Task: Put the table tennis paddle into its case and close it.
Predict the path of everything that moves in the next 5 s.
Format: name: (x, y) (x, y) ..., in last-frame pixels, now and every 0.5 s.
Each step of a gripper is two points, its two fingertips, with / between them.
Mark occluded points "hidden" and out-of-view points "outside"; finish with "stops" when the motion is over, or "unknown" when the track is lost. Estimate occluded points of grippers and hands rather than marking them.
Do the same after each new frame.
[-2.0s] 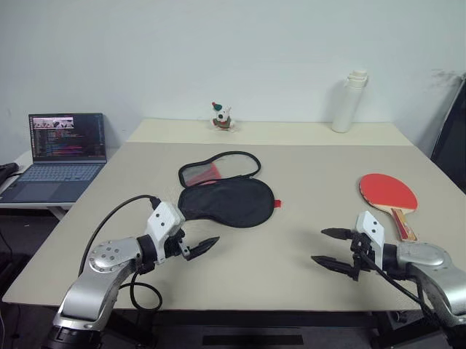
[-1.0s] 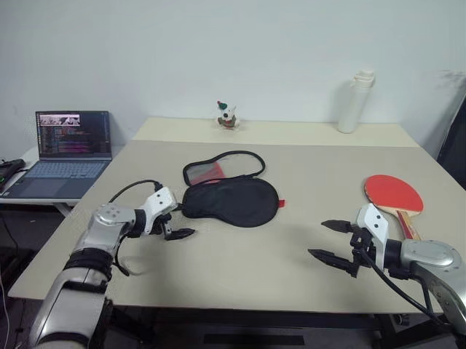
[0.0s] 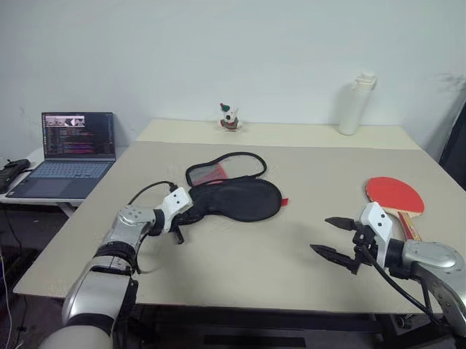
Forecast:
black and red paddle case: (232, 188) (279, 205) (275, 204) (275, 204) (270, 203) (270, 205) (281, 213) (286, 208) (293, 209) (289, 210) (289, 210)
left gripper: (199, 210)/(203, 215) (260, 234)/(265, 241) (255, 235)/(265, 262) (222, 216)/(234, 237) (224, 216)/(236, 237) (224, 218)/(235, 239) (224, 220)/(236, 243) (226, 222)/(238, 245) (232, 225)/(242, 249) (236, 223)/(246, 249) (238, 214)/(245, 240)
right gripper: (325, 220)/(309, 245) (329, 222)/(314, 246) (332, 228)/(315, 248) (331, 217)/(314, 231) (293, 212)/(280, 227) (286, 223)/(281, 228) (306, 226)/(304, 230) (313, 209)/(313, 212) (341, 191)/(339, 194) (355, 210)/(333, 213) (329, 220)/(309, 233)

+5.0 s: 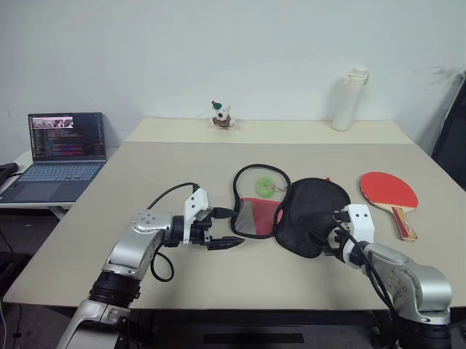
red table tennis paddle: (392, 199) (392, 199) (392, 199) (392, 199) (392, 199) (392, 198) (392, 197) (380, 177) (341, 166) (322, 189) (323, 190)
black and red paddle case: (289, 210) (293, 206) (301, 201) (301, 200) (301, 204) stops
right gripper: (329, 220)/(309, 233) (324, 215)/(316, 224) (339, 207)/(338, 210) (348, 199)/(343, 202) (391, 186)/(369, 192) (393, 195)/(377, 200) (394, 204)/(385, 209) (384, 194)/(378, 198) (346, 186)/(340, 189) (330, 206)/(323, 210) (332, 206)/(323, 210)

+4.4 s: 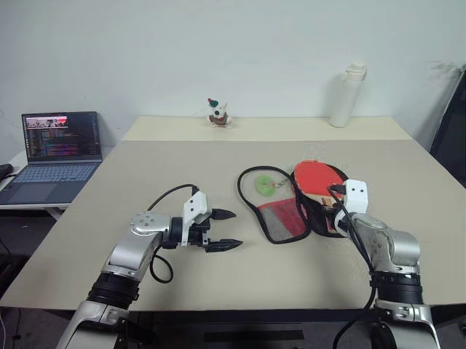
red table tennis paddle: (322, 188) (322, 190) (323, 191) (323, 192) (324, 192) (329, 193) (333, 193) (327, 193) (327, 193) (327, 193) (319, 193)
black and red paddle case: (299, 203) (299, 203) (299, 203) (299, 203) (300, 203) (307, 202) (325, 195) (329, 195) (329, 198) (327, 198) (319, 198)
left gripper: (237, 215)/(243, 242) (237, 215)/(244, 242) (238, 215)/(244, 242) (233, 214)/(240, 233) (234, 212)/(236, 218) (258, 201)/(259, 203) (305, 179)/(306, 182) (329, 156)/(331, 159) (269, 184)/(270, 186) (260, 185)/(260, 187) (252, 194)/(252, 196)
right gripper: (330, 207)/(323, 210) (332, 206)/(323, 210) (334, 205)/(322, 210) (322, 198)/(306, 209) (309, 191)/(291, 210) (320, 193)/(301, 211) (353, 206)/(330, 222) (375, 209)/(349, 221) (369, 193)/(344, 195) (359, 202)/(339, 205) (335, 206)/(330, 210)

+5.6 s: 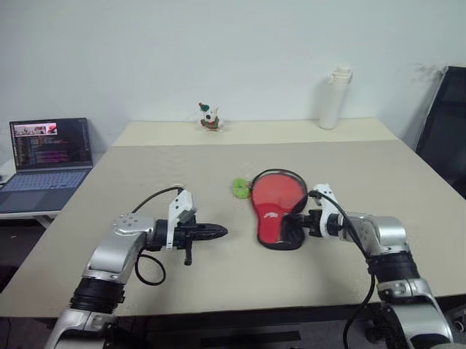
red table tennis paddle: (279, 201) (273, 220) (275, 234) stops
black and red paddle case: (280, 208) (274, 229) (277, 245) stops
green ring zipper charm: (242, 188) (234, 193) stops
left gripper: (228, 230)/(228, 233) (226, 242)/(226, 245) (228, 249)/(228, 252) (226, 233)/(229, 238) (222, 204)/(230, 213) (219, 183)/(237, 195) (220, 195)/(232, 202) (225, 198)/(230, 202) (226, 201)/(237, 212) (208, 184)/(226, 193) (225, 190)/(240, 198)
right gripper: (285, 217)/(283, 220) (282, 238)/(281, 242) (287, 253)/(285, 257) (285, 245)/(277, 252) (281, 227)/(264, 239) (269, 220)/(249, 233) (272, 219)/(250, 232) (267, 220)/(250, 231) (266, 222)/(249, 233) stops

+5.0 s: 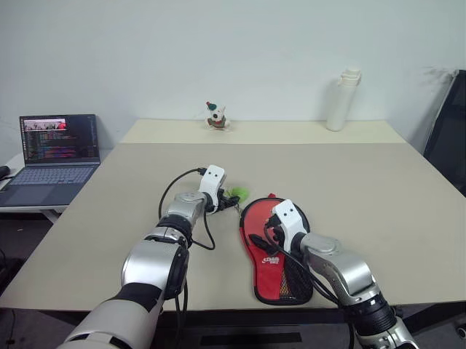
red table tennis paddle: (275, 236) (275, 236) (275, 236) (278, 238) (289, 242) (291, 243) (290, 243) (289, 242) (286, 242) (281, 242) (269, 242)
black and red paddle case: (277, 248) (277, 248) (277, 248) (280, 249) (289, 253) (291, 253) (290, 253) (289, 252) (288, 252) (282, 252) (271, 253)
green ring zipper charm: (235, 195) (235, 195) (237, 192) (272, 180) hidden hidden hidden (292, 209) (290, 209) (283, 208) (265, 206)
left gripper: (225, 190)/(240, 198) (233, 193)/(237, 196) (233, 189)/(236, 192) (271, 178)/(274, 180) (307, 193)/(310, 196) (299, 195)/(302, 200) (271, 188)/(277, 195) (243, 180)/(252, 191) (235, 184)/(244, 194) (231, 184)/(242, 195) (235, 189)/(245, 201)
right gripper: (264, 223)/(248, 236) (267, 223)/(252, 235) (267, 220)/(255, 229) (269, 230)/(255, 241) (273, 235)/(260, 245) (284, 229)/(269, 238) (302, 217)/(283, 225) (319, 206)/(297, 213) (321, 212)/(306, 216) (313, 216)/(306, 218) (299, 213)/(291, 217)

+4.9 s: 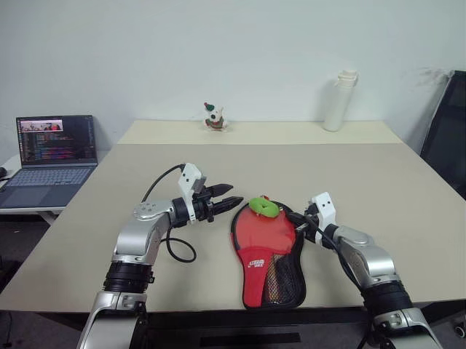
red table tennis paddle: (268, 242) (272, 243) (273, 243) (273, 243) (273, 243) (275, 243) (278, 242) (280, 242) (281, 242) (284, 242) (287, 243)
black and red paddle case: (270, 253) (274, 254) (275, 254) (275, 254) (275, 254) (277, 254) (280, 253) (282, 253) (283, 253) (286, 254) (290, 255)
green ring zipper charm: (264, 207) (269, 206) (270, 206) (270, 206) (270, 206) (270, 202) (271, 199) (279, 192) (304, 199) (333, 218) (344, 302)
left gripper: (234, 186)/(244, 198) (241, 199)/(249, 213) (255, 216)/(264, 240) (261, 223)/(269, 251) (262, 226)/(269, 254) (262, 227)/(269, 255) (267, 226)/(273, 254) (269, 225)/(275, 253) (271, 226)/(277, 254) (274, 226)/(280, 254) (277, 227)/(283, 255)
right gripper: (293, 212)/(287, 215) (325, 214)/(310, 222) (327, 202)/(306, 214) (289, 189)/(272, 209) (272, 196)/(260, 216) (274, 199)/(269, 208) (275, 197)/(272, 203) (284, 190)/(280, 195) (308, 198)/(305, 203) (338, 217)/(335, 222) (350, 300)/(347, 306)

